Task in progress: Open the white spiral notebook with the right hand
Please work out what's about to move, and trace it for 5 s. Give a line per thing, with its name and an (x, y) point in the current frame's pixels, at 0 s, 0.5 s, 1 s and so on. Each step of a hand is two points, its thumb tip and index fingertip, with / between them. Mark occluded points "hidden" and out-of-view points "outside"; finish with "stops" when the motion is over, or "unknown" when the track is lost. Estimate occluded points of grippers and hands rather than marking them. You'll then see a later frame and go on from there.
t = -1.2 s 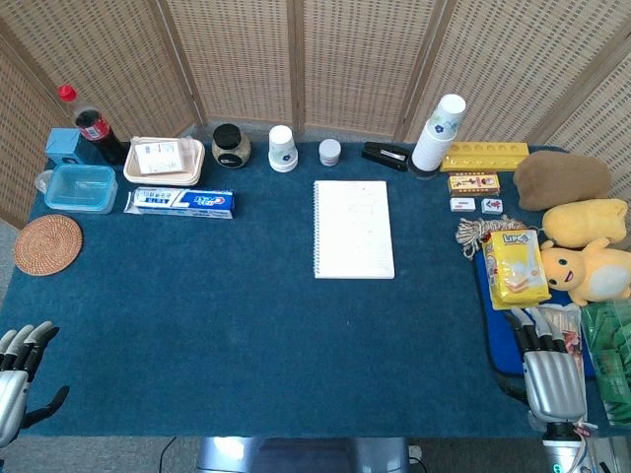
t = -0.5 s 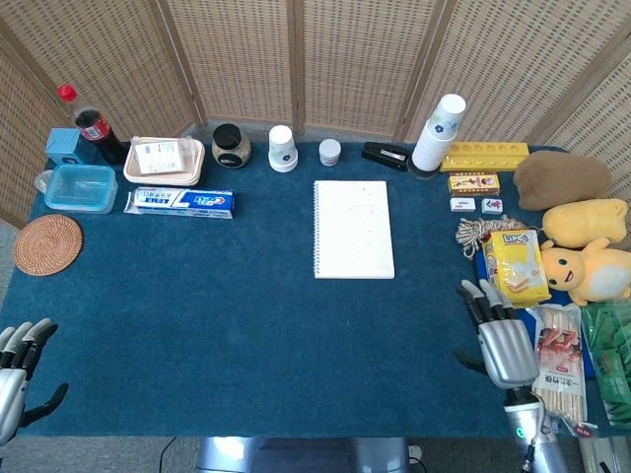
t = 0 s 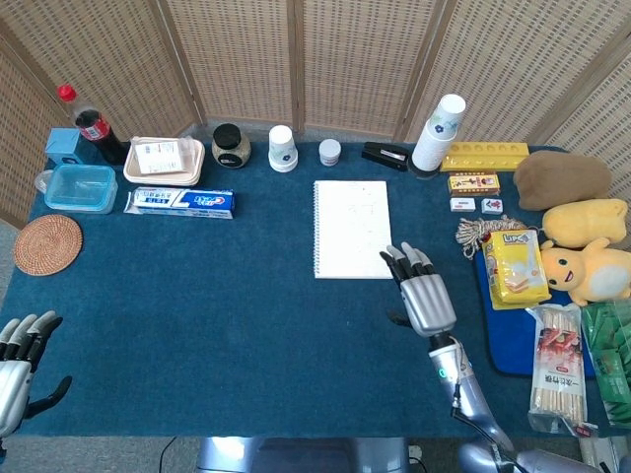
white spiral notebook: (353, 230) (353, 230) (353, 230) (352, 228) (351, 225) (346, 215) (343, 211) (337, 211) (316, 215) (310, 217) (310, 217)
left robot hand: (70, 377)/(61, 318) (79, 375)/(73, 316) (80, 375)/(73, 316) (80, 375)/(73, 317) (77, 377)/(70, 318) (72, 379)/(64, 321) (72, 383)/(62, 324) (66, 386)/(54, 328) (57, 393)/(44, 334) (56, 395)/(44, 336) (61, 393)/(51, 334)
right robot hand: (388, 313)/(382, 253) (374, 293)/(364, 237) (373, 286)/(360, 230) (375, 279)/(362, 225) (376, 271)/(364, 219) (366, 258)/(359, 204) (343, 250)/(338, 192) (313, 250)/(304, 191) (291, 261)/(280, 202) (319, 273)/(306, 209) (370, 292)/(357, 230)

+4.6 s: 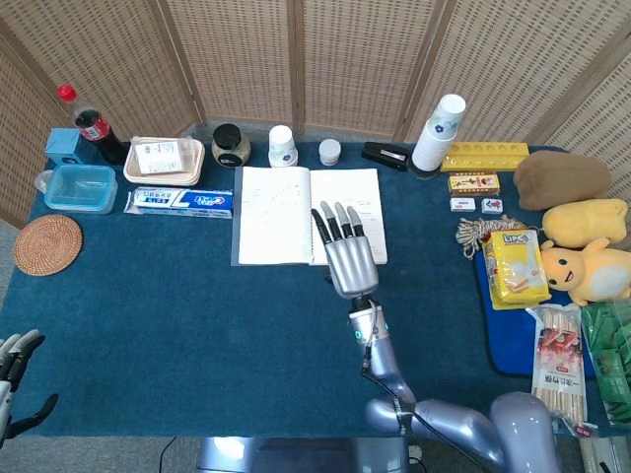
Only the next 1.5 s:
left robot hand: (56, 395)/(44, 336) (62, 392)/(52, 334) (52, 393)/(40, 335) (44, 393)/(31, 335)
right robot hand: (326, 276)/(314, 210) (381, 297)/(368, 235) (429, 332)/(427, 269) (468, 361)/(474, 297)

